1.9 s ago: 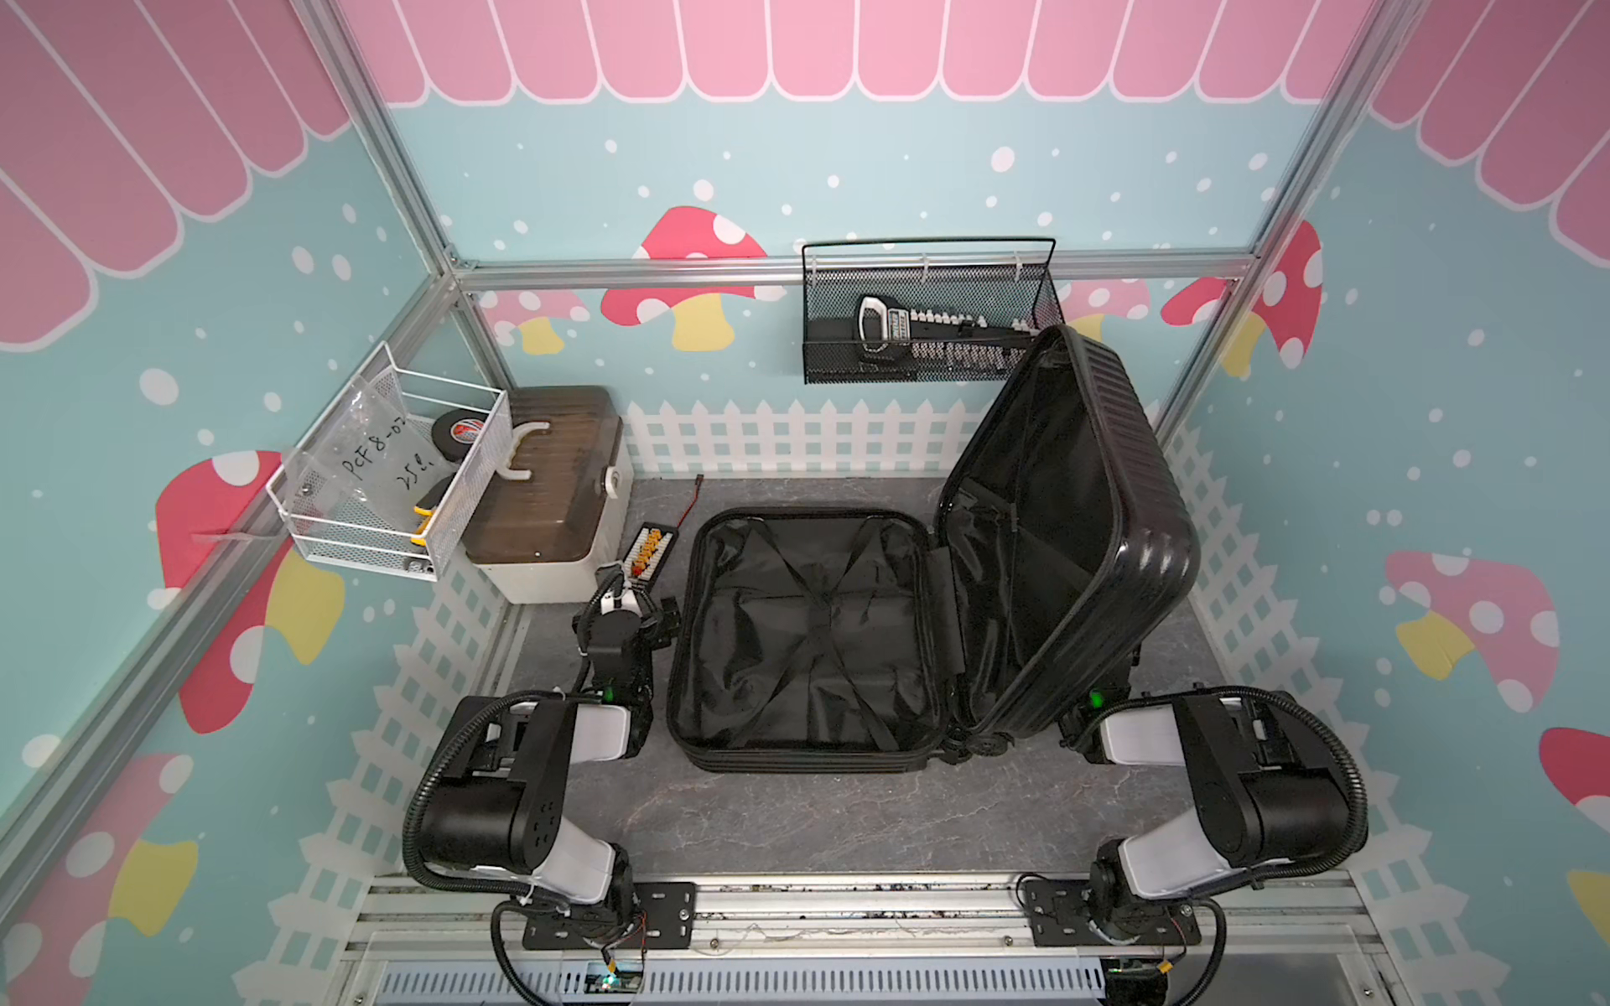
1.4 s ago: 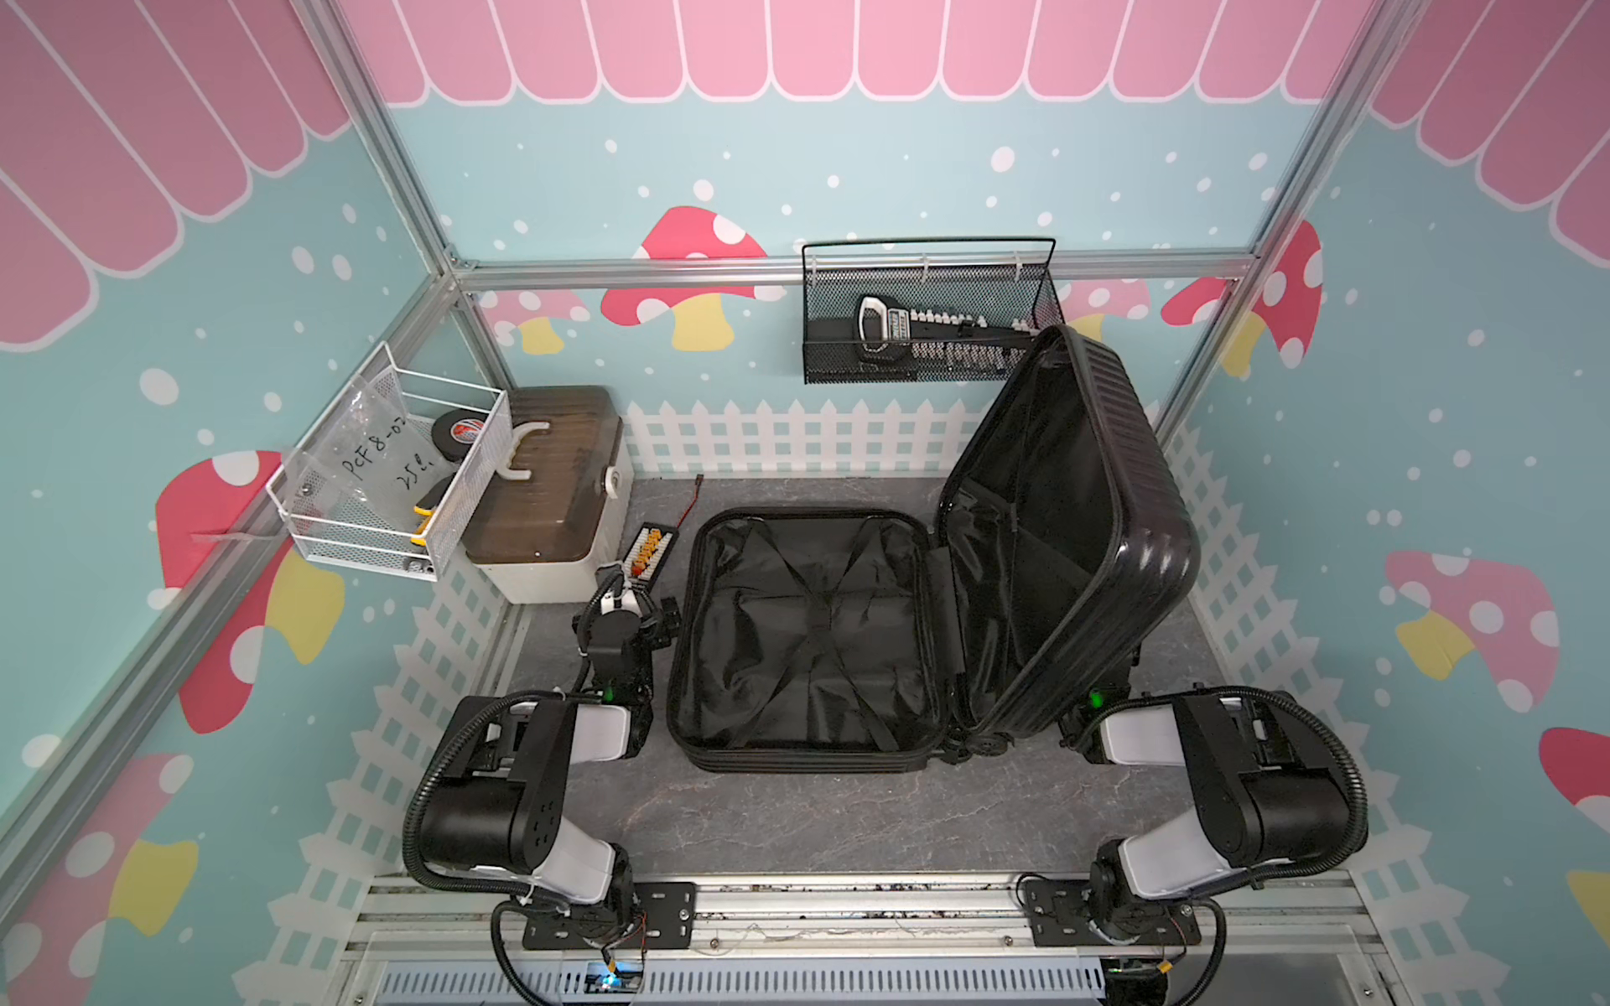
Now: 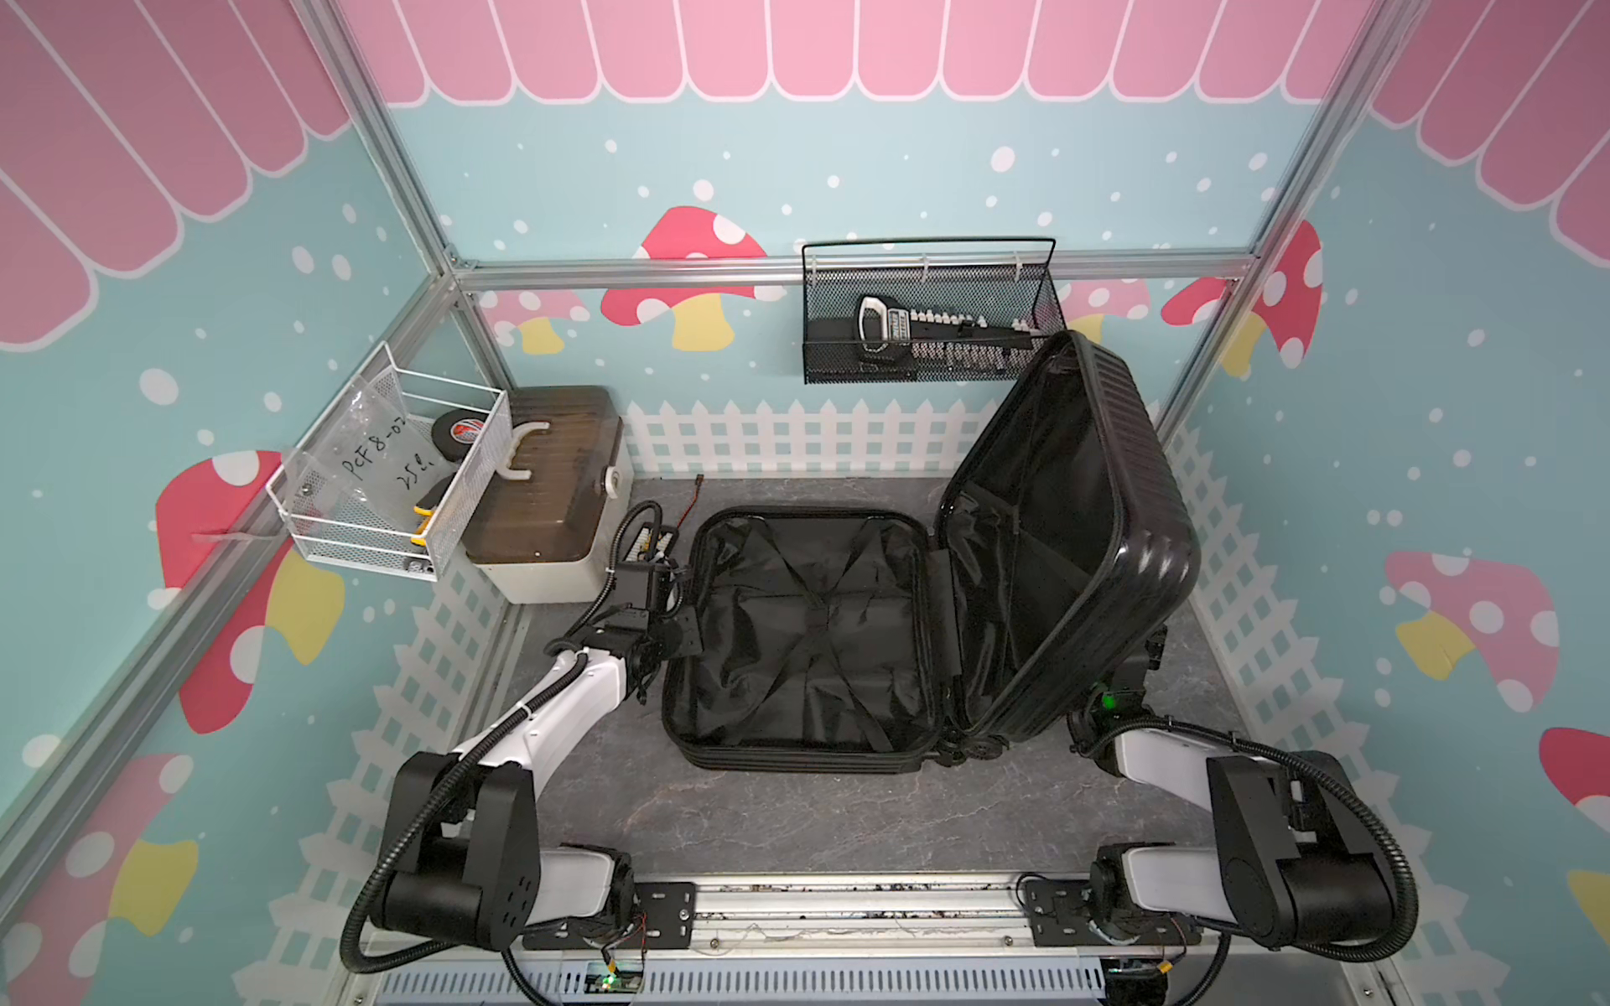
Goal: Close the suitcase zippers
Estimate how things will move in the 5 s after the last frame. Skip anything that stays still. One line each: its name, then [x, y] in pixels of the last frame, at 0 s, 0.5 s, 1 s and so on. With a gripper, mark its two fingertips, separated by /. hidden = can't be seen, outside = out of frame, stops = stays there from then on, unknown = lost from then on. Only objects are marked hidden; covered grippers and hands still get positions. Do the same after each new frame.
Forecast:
black hard-shell suitcase: [928, 581] [885, 591] [825, 599] [808, 596] [810, 590] [812, 585] [830, 583] [828, 586] [809, 597] [818, 609] [818, 609]
robot's left gripper: [676, 628]/[693, 625] [661, 591]/[663, 591] [595, 515]/[599, 515] [597, 484]/[601, 484] [594, 487]/[598, 487] [641, 461]/[645, 461] [788, 427]/[794, 429] [860, 468]/[867, 472] [958, 534]/[1006, 567] [949, 594]/[992, 621] [940, 607]/[974, 627]
robot's right gripper: [1075, 600]/[1143, 613] [1099, 604]/[1168, 625] [1143, 603]/[1215, 633] [1148, 561]/[1227, 585] [1054, 615]/[1112, 619] [1052, 645]/[1056, 646] [1008, 658]/[1012, 659] [960, 658]/[963, 660] [952, 656]/[972, 661] [979, 664]/[1001, 670] [1011, 679]/[1037, 684]

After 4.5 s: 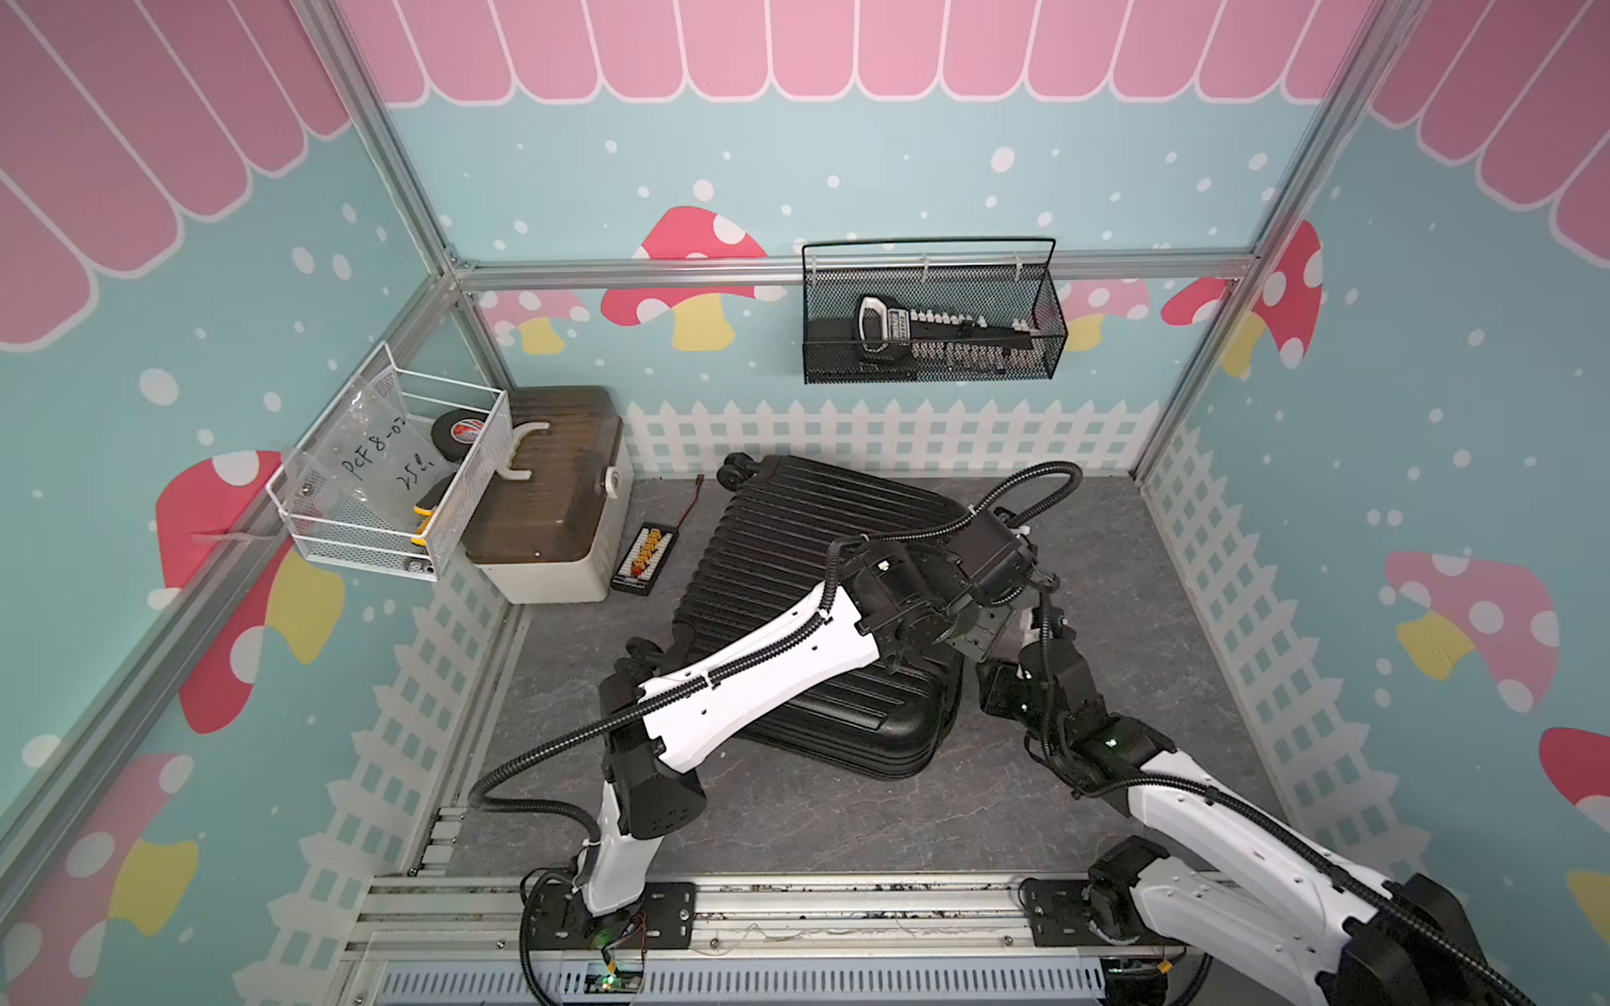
black hard-shell suitcase: [818, 609] [818, 609] [823, 604] [876, 591] [917, 581] [912, 581] [878, 573] [834, 563] [841, 569] [860, 572] [871, 568]
robot's left gripper: [949, 594]/[992, 621] [940, 607]/[974, 627] [948, 612]/[966, 627] [950, 656]/[955, 678] [902, 641]/[897, 670] [856, 550]/[894, 590] [786, 592]/[851, 580] [751, 616]/[792, 587] [761, 641]/[790, 615] [755, 615]/[775, 599] [736, 550]/[754, 546]
robot's right gripper: [979, 664]/[1001, 670] [1011, 679]/[1037, 684] [1067, 645]/[1094, 655] [1116, 639]/[1144, 652] [1088, 642]/[1115, 654] [1046, 653]/[1064, 659] [994, 662]/[1005, 664] [956, 651]/[966, 654] [950, 657]/[959, 659] [1010, 634]/[1039, 638] [1072, 625]/[1102, 633]

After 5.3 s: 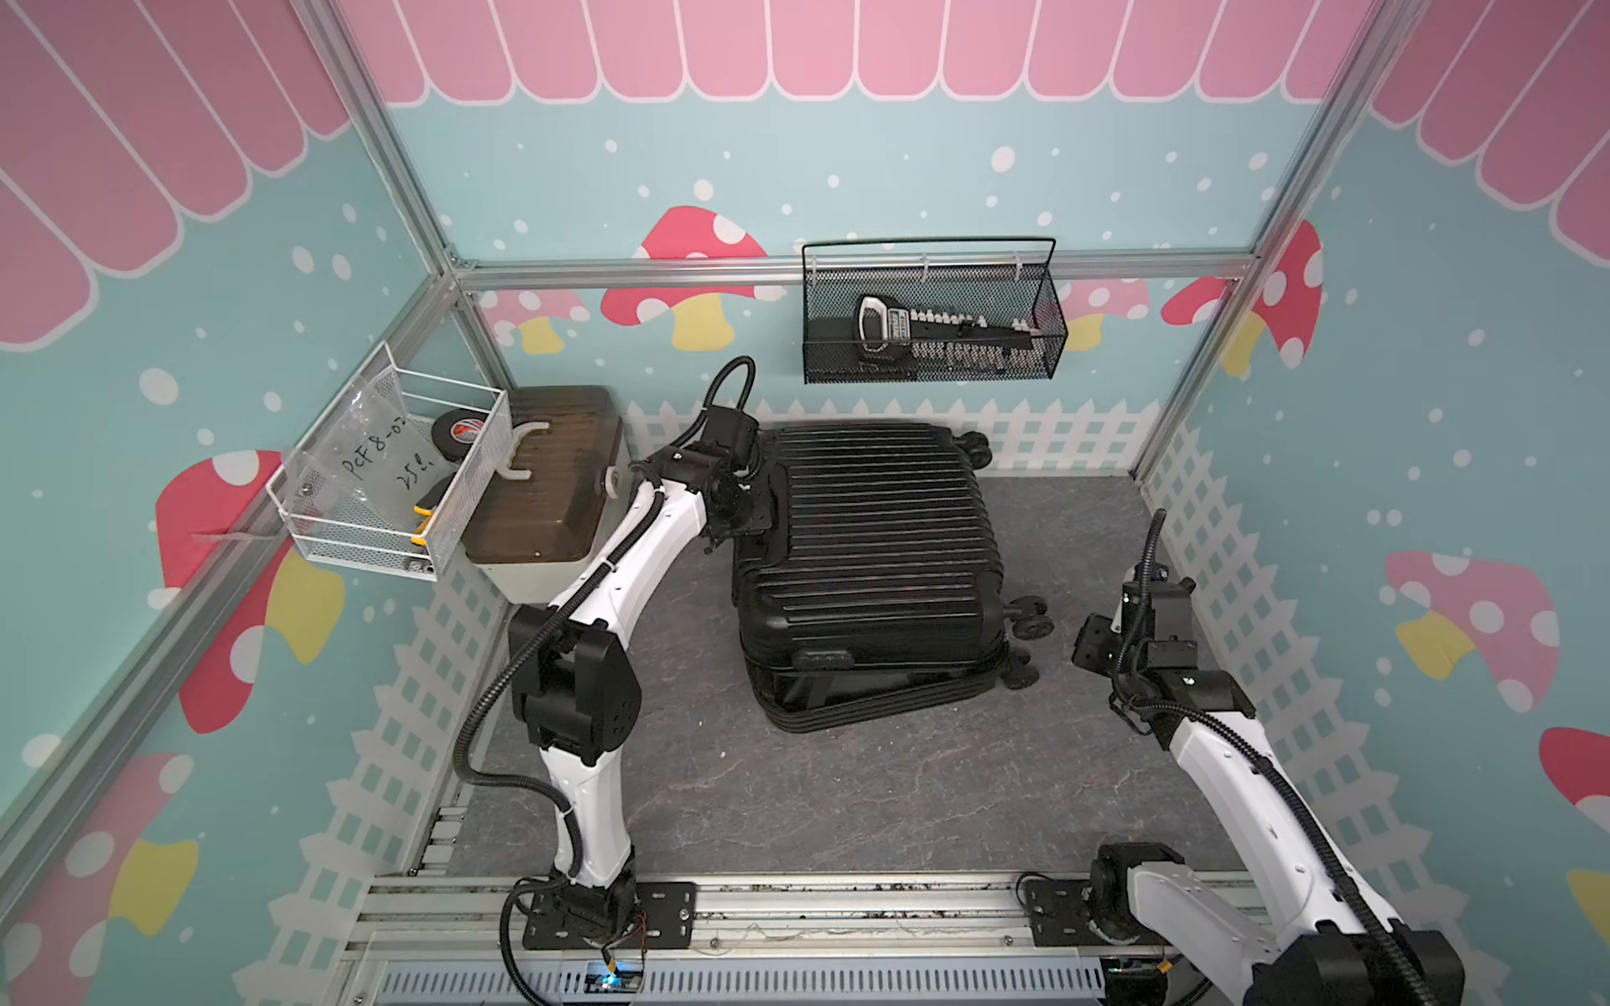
black hard-shell suitcase: [873, 571] [865, 579] [855, 585] [841, 578] [834, 564] [828, 559] [820, 557] [815, 556] stops
robot's left gripper: [744, 523]/[761, 521] [735, 530]/[752, 528] [722, 554]/[739, 552] [717, 535]/[733, 533] [717, 516]/[732, 515] [715, 514]/[730, 513] [706, 509]/[721, 508] stops
robot's right gripper: [1085, 630]/[1113, 640] [1033, 644]/[1055, 654] [1005, 655]/[1024, 663] [994, 669]/[1013, 674] [969, 680]/[983, 676] [960, 664]/[974, 657] [940, 659]/[952, 648] [933, 663]/[934, 661] [941, 662]/[949, 653] [928, 660]/[937, 648] [920, 660]/[922, 655]

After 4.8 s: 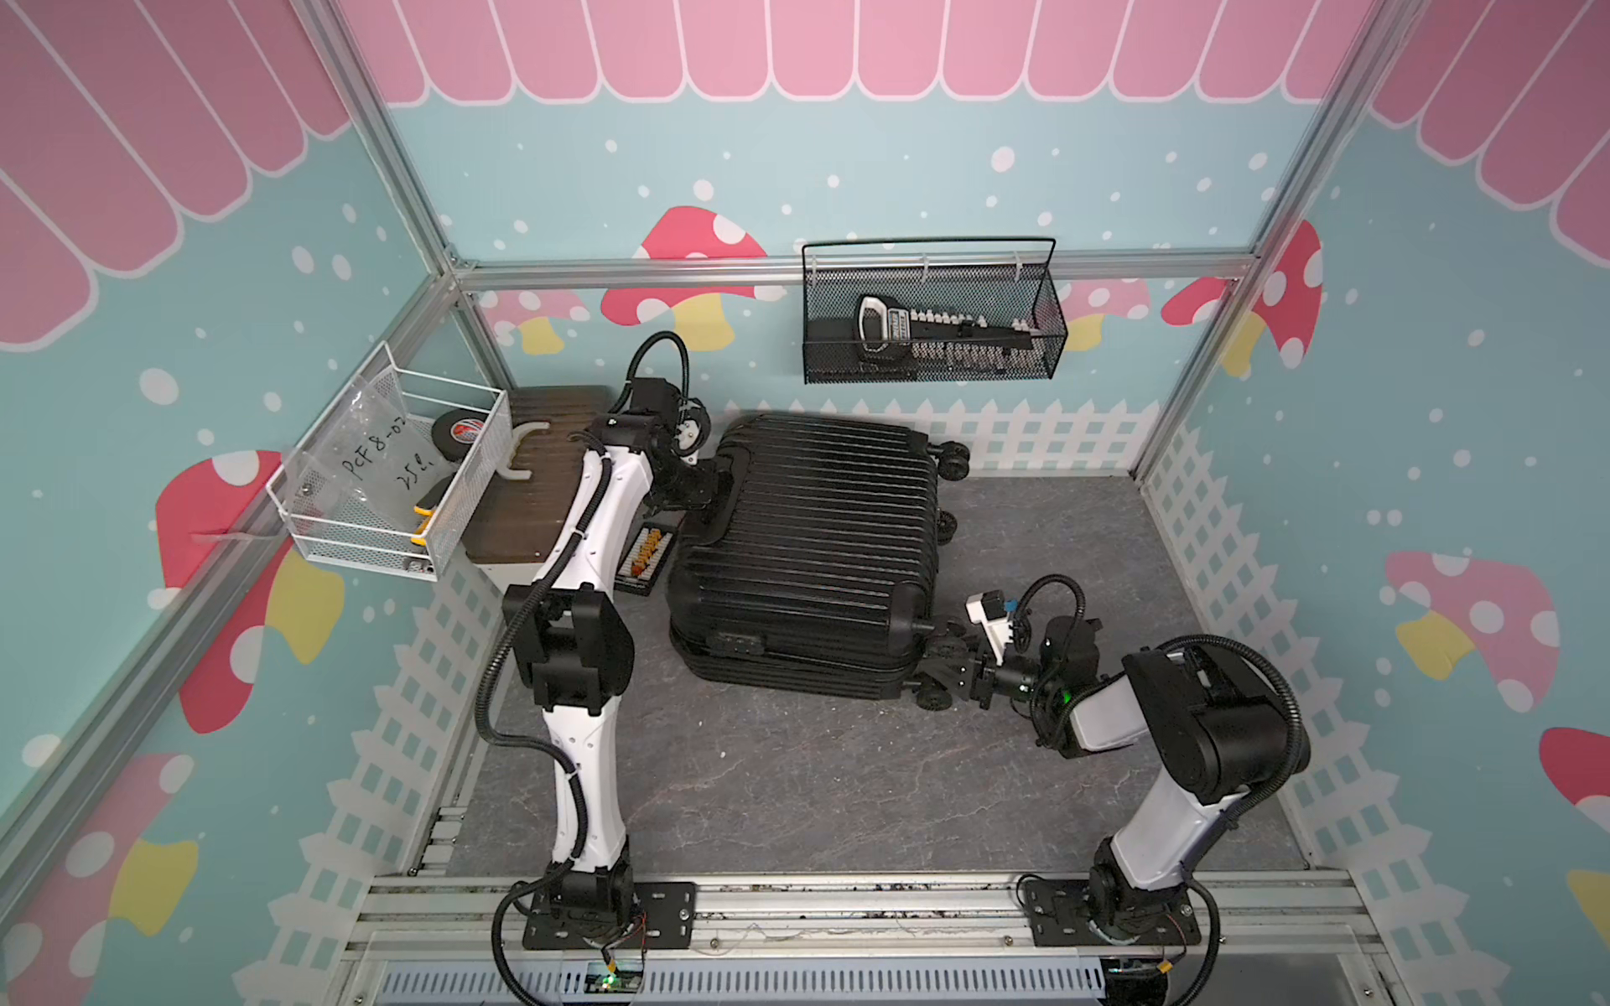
robot's left gripper: [700, 502]/[714, 501] [699, 501]/[714, 500] [697, 500]/[712, 500] [697, 500]/[712, 500] [697, 500]/[712, 500] [697, 501]/[712, 500] [680, 487]/[728, 488] [862, 586]/[877, 651] [894, 573]/[901, 637] [916, 561]/[928, 616] [920, 559]/[934, 609]

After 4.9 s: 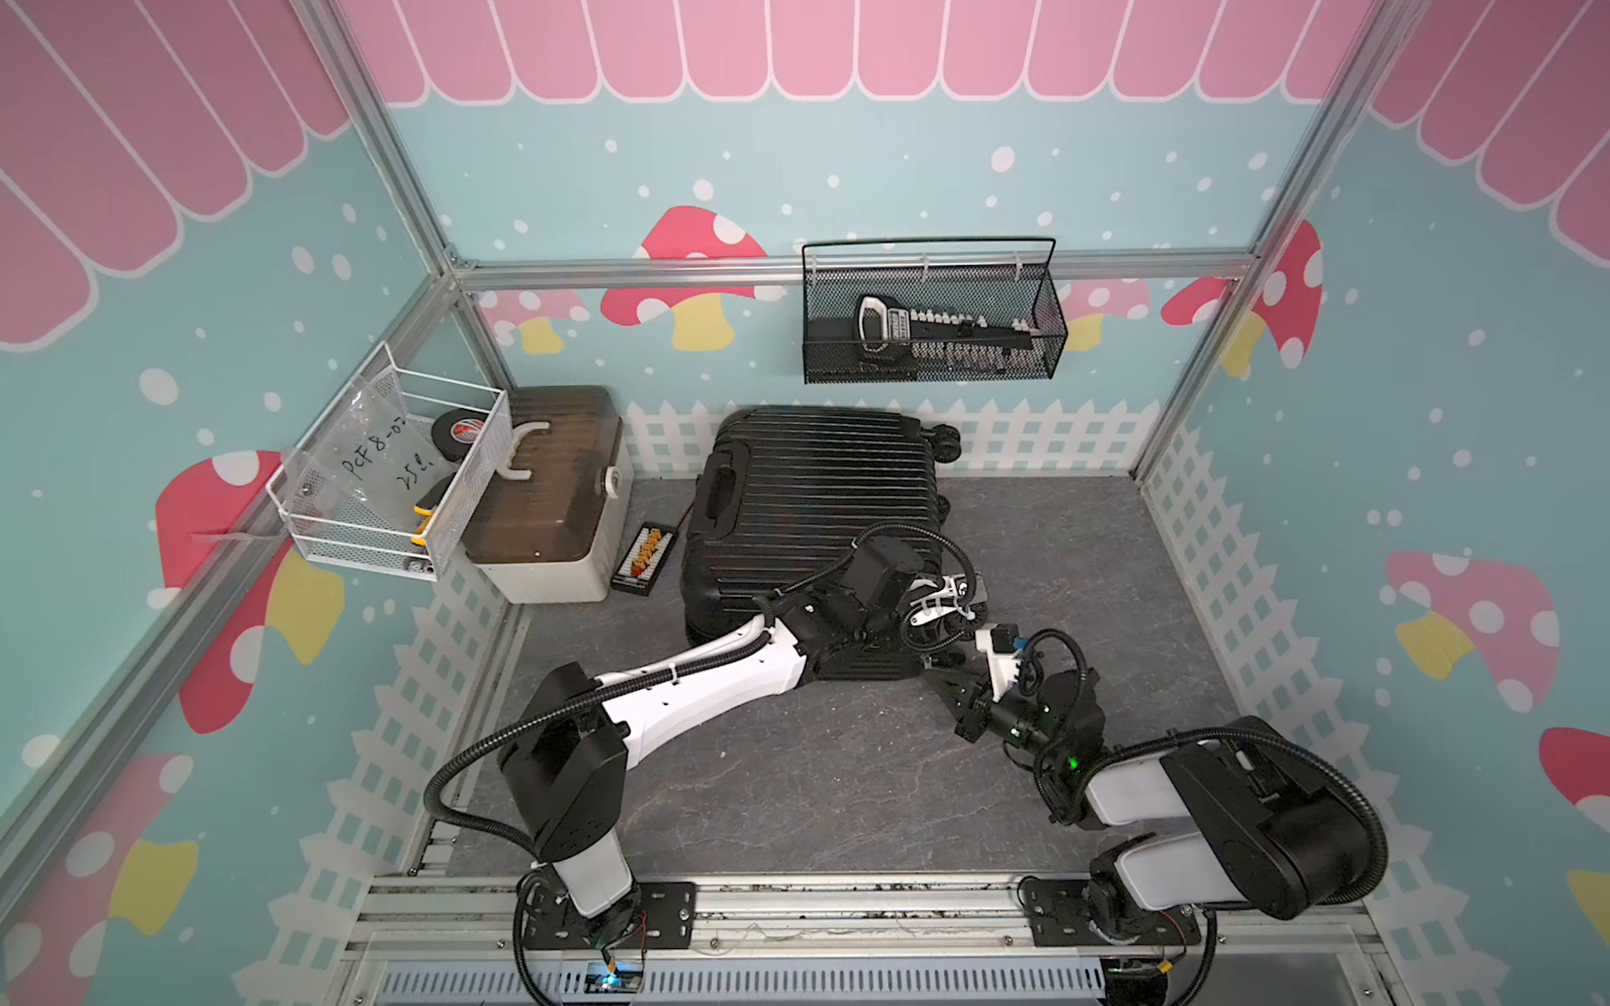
black hard-shell suitcase: [818, 543] [820, 543] [823, 546] [823, 546] [823, 546] [827, 548] [831, 553] [828, 556] [828, 556] [841, 556] [865, 559]
robot's left gripper: [918, 560]/[932, 611] [922, 557]/[943, 611] [750, 455]/[802, 466] [686, 504]/[724, 501] [704, 511]/[719, 509] [703, 525]/[718, 519] [701, 516]/[715, 507] [689, 509]/[704, 497] [697, 513]/[726, 504] [712, 523]/[729, 520] [737, 546]/[752, 540]

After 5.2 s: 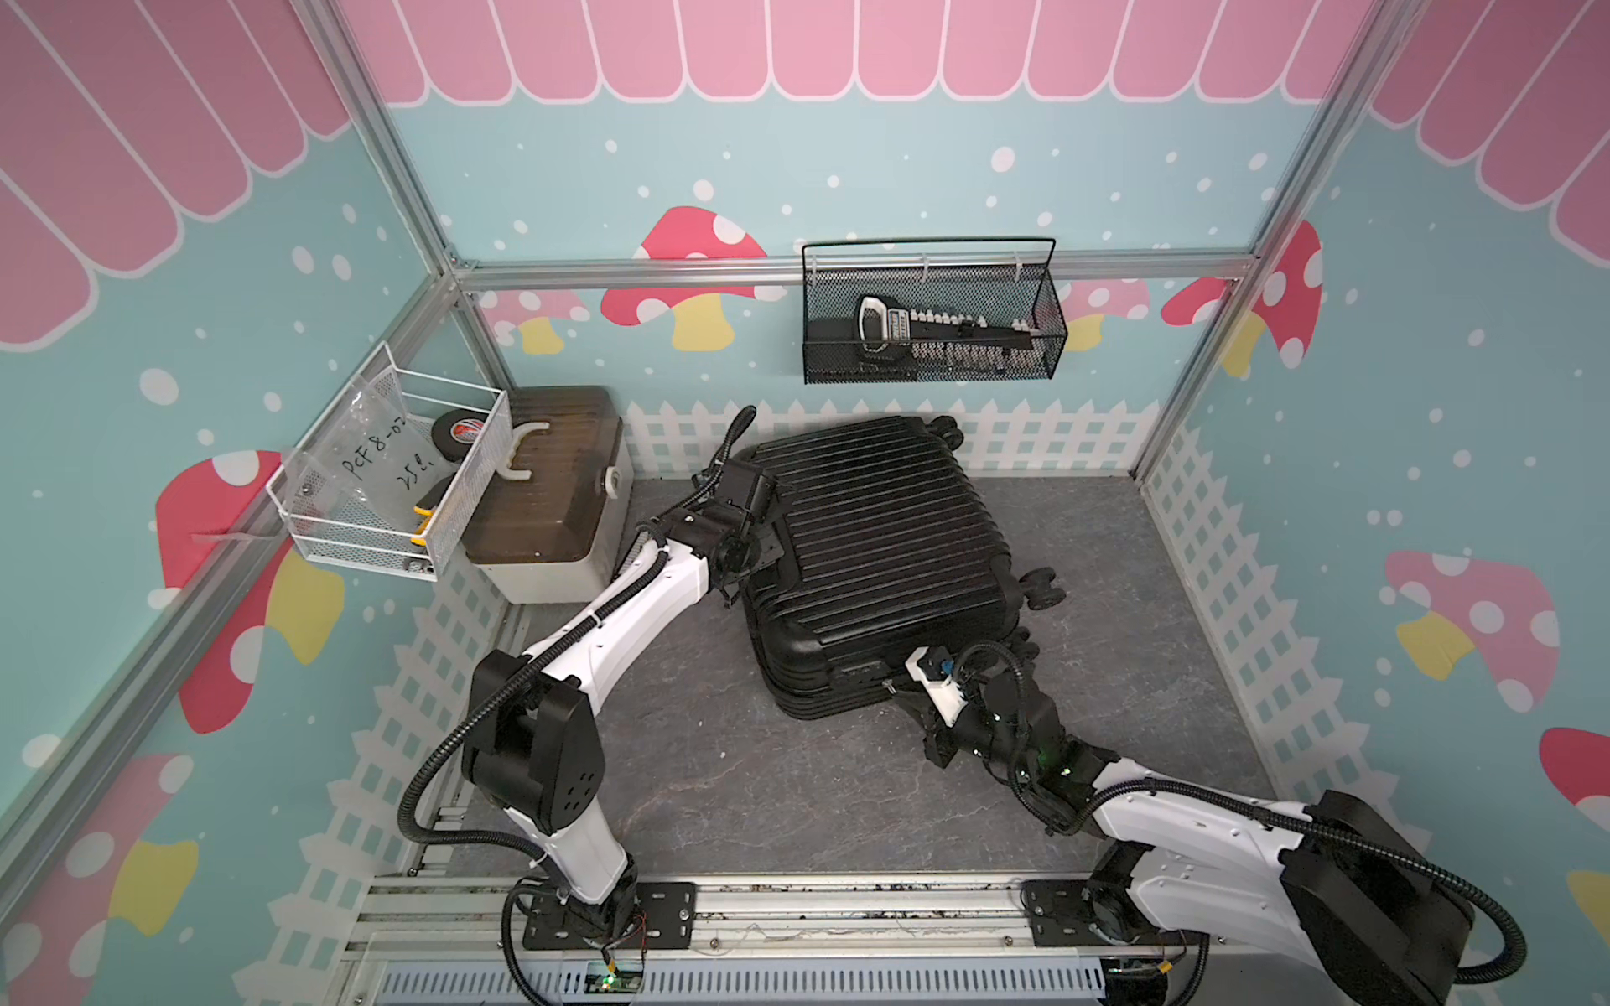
robot's left gripper: [746, 554]/[761, 546] [758, 568]/[772, 558] [753, 560]/[789, 538] [761, 529]/[794, 551] [795, 554]/[789, 598] [810, 566]/[797, 597] [812, 616]/[806, 633] [814, 616]/[809, 632] [822, 612]/[818, 629] [846, 616]/[846, 634] [878, 619]/[882, 637]
robot's right gripper: [894, 697]/[896, 696] [855, 718]/[855, 716] [874, 720]/[875, 718] [929, 704]/[930, 703] [929, 705]/[930, 704] [929, 705]/[930, 704] [960, 692]/[961, 691] [957, 697]/[958, 696] [945, 708]/[947, 707] [940, 699]/[941, 698] [949, 686]/[951, 685]

